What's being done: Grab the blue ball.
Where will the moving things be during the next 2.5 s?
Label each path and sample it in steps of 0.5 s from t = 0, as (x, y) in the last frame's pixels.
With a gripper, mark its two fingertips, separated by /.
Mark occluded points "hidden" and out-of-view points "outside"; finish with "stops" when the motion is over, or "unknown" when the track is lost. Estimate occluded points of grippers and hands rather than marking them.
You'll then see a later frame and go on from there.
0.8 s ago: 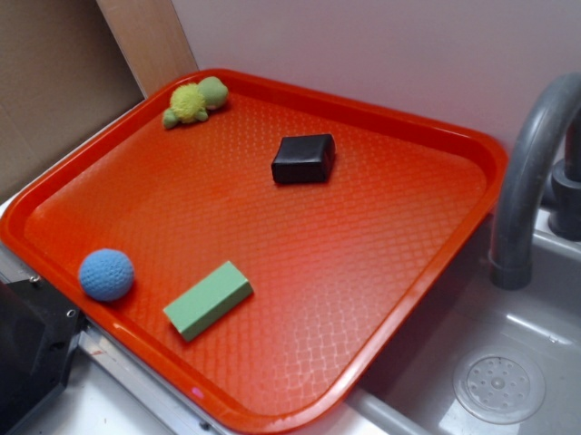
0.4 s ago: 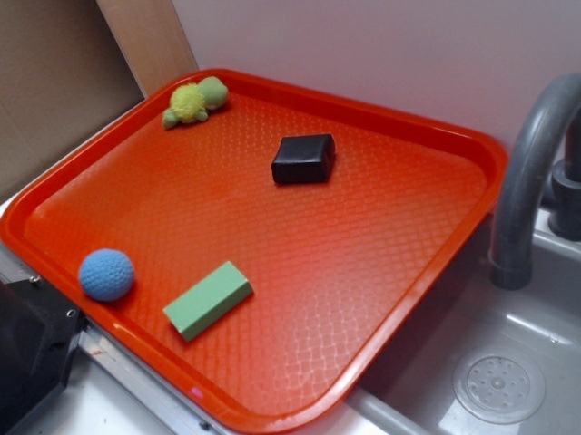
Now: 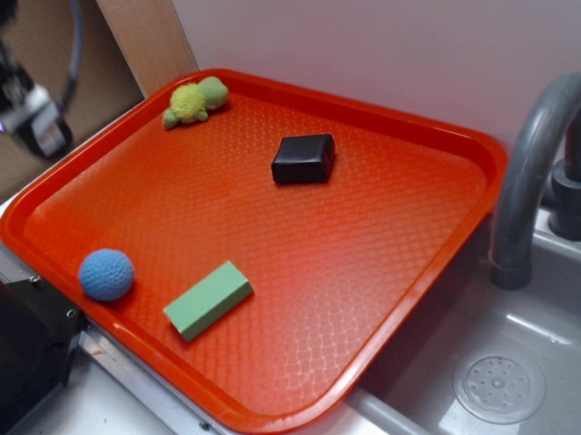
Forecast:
blue ball: (106, 275) (106, 275) (109, 276) (116, 277) (91, 208) (57, 122)
robot's right gripper: (20, 115)/(61, 133) (66, 219)/(103, 243) (89, 251)/(124, 281) (117, 266)/(140, 290) (113, 263)/(135, 288) (62, 131)/(90, 146)

